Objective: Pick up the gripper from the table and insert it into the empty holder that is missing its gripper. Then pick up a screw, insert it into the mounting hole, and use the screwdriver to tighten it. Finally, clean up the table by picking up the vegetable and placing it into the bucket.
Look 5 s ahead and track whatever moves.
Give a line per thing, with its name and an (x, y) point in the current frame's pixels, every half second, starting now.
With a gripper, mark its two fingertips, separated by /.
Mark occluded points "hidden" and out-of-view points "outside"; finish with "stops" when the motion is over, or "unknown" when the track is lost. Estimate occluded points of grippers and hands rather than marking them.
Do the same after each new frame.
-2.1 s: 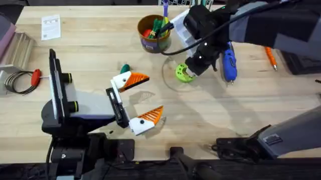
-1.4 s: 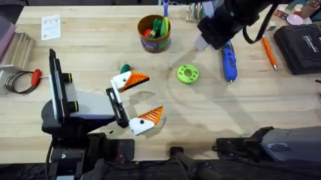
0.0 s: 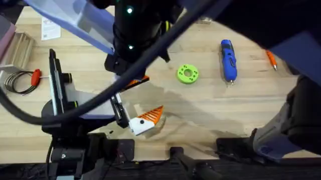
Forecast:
right gripper: (125, 78)/(127, 76) (125, 79)/(126, 78) (124, 80)/(126, 79) (124, 80)/(125, 79) (124, 80)/(125, 79) (124, 80)/(125, 79) (124, 80)/(125, 79) (123, 80)/(125, 79) (122, 88)/(127, 74) (128, 85)/(135, 69) (167, 67)/(178, 57)

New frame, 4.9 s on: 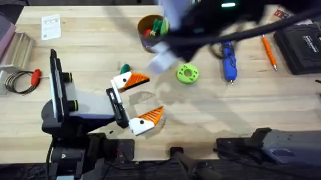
blue electric screwdriver: (229, 61) (229, 61) (229, 61) (229, 61) (229, 61) (229, 61) (229, 61) (229, 61) (229, 61) (238, 43) (248, 26)
small black screw: (124, 80) (124, 80) (126, 85) (128, 90) (130, 93) stops
left gripper: (149, 79)/(163, 106) (149, 79)/(163, 106) (152, 83)/(160, 101) (154, 87)/(158, 96) (155, 91)/(156, 92) stops
right gripper: (152, 71)/(164, 58) (227, 52)/(236, 52) (229, 51)/(241, 52) (232, 51)/(246, 51) (232, 50)/(250, 51) (222, 49)/(244, 49) (217, 51)/(240, 53) (216, 58)/(238, 57) (216, 59)/(237, 57) outside outside

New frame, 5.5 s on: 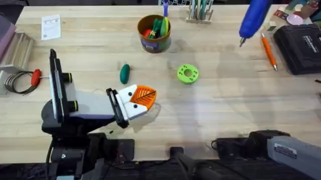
blue electric screwdriver: (258, 8) (222, 3) (184, 5) (153, 18) (140, 35) (134, 42) (128, 49) (126, 51) (124, 51) (121, 47) (112, 28)
right gripper: outside outside outside (143, 0)/(146, 0) (133, 32)/(137, 18) (125, 54)/(130, 36) (120, 62)/(125, 42) (118, 65)/(123, 44) (117, 65)/(122, 44) (113, 61)/(118, 39) (103, 48)/(108, 24)

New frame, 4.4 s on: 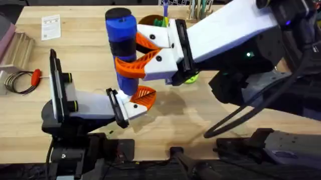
blue electric screwdriver: (123, 51) (113, 30) (126, 21) (209, 24) (228, 44) (229, 57) stops
small black screw: hidden (130, 93) (130, 93) (130, 93) (130, 93) (130, 93) (117, 83) (104, 72) hidden hidden hidden
left gripper: (155, 91)/(156, 92) (155, 91)/(156, 92) (155, 91)/(156, 92) (155, 91)/(156, 92) (155, 91)/(156, 92) (155, 91)/(156, 92) (142, 78)/(152, 85) (128, 66)/(149, 79) (121, 60)/(138, 62) (107, 62)/(128, 60) (108, 70)/(135, 73)
right gripper: (116, 65)/(121, 44) (103, 48)/(108, 24) outside (193, 14)/(207, 8) (216, 48)/(221, 38) (215, 64)/(220, 51) (218, 46)/(226, 40) (222, 29)/(231, 29) (226, 49)/(235, 49) (228, 70)/(233, 65) (228, 71)/(232, 66)

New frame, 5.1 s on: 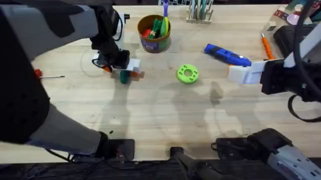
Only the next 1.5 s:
green toy cucumber: (125, 73) (121, 73) (123, 15) (141, 21)
left gripper: (111, 72)/(137, 75) (117, 71)/(126, 73) (118, 10)/(128, 12) (136, 17)/(146, 19)

